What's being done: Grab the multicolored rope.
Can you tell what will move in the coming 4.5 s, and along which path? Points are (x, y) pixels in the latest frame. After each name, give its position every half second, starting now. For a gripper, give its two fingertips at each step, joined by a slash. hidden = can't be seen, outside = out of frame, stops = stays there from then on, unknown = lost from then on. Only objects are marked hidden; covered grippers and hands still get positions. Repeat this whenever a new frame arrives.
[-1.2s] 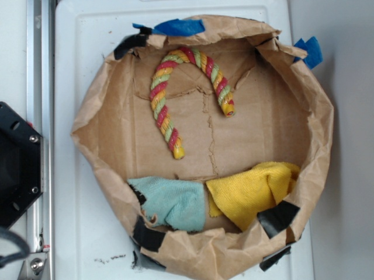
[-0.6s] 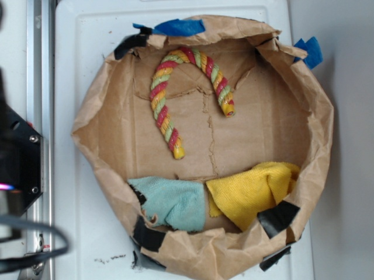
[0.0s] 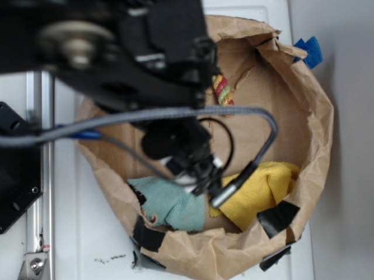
multicolored rope: (186, 93) (186, 93) (186, 93) (186, 93) (186, 93) (188, 96) (194, 101) (191, 109) (187, 117) (184, 125)
robot's right gripper: (143, 119)/(190, 180) (153, 116)/(202, 170) (176, 113)/(220, 158) (165, 97)/(207, 132) (152, 83)/(193, 115) (161, 89)/(199, 119) (171, 95)/(202, 121) (180, 104)/(198, 119) (176, 106)/(192, 121) (169, 118)/(180, 142)

